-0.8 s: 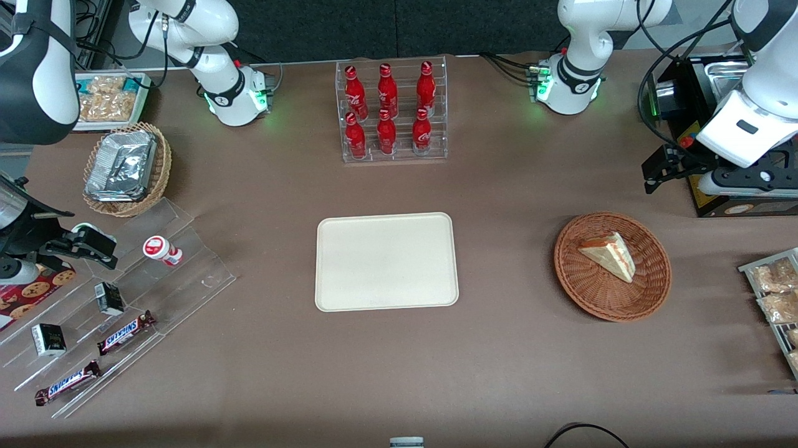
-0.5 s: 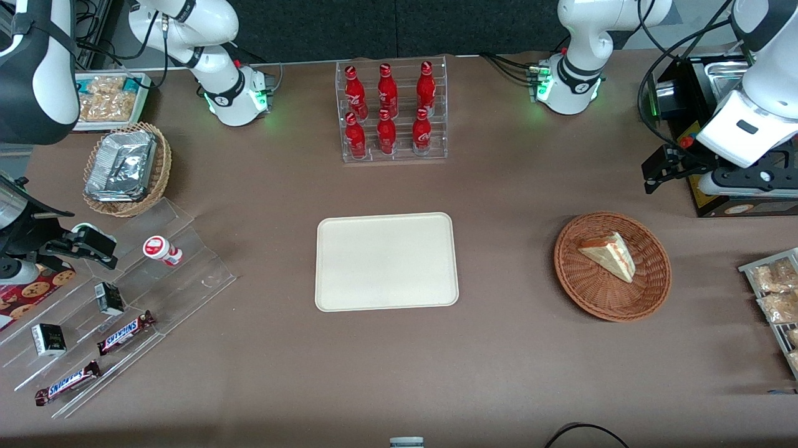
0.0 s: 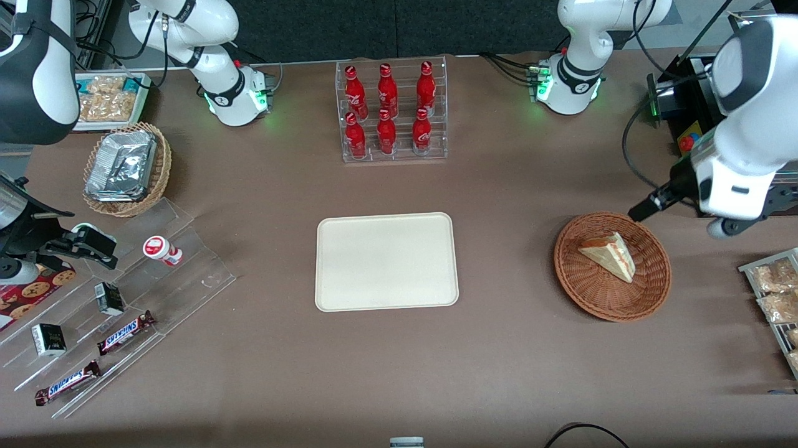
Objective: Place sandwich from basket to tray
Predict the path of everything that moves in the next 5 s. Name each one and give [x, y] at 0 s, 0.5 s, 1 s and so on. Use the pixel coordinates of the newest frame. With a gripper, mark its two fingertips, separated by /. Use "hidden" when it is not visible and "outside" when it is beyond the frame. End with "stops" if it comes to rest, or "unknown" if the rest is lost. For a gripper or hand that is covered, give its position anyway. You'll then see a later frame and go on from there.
triangular sandwich: [610, 255] [610, 255] [610, 255] [610, 255] [610, 255] [614, 257] [583, 256] [504, 250] [430, 251] [396, 259] [386, 260]
gripper: [633, 217]/[669, 194] [628, 247]/[651, 219] [619, 254]/[636, 227] [612, 263]/[627, 236] [604, 265]/[617, 242] [608, 261]/[612, 254] [597, 253]/[603, 249] [490, 232]/[497, 230] [417, 227]/[424, 226] [387, 245]/[393, 244] [383, 252]/[390, 251]

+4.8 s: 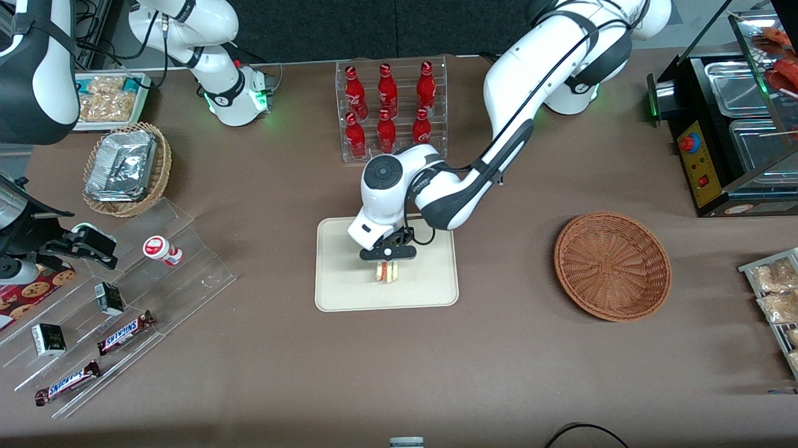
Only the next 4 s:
gripper: [385, 249]/[391, 249] [375, 257]/[393, 256] [369, 266]/[404, 261] [453, 258]/[496, 253] [548, 224]/[591, 221] [620, 176]/[669, 173] [637, 165]/[689, 162] [638, 171]/[690, 168] [643, 171]/[695, 169]

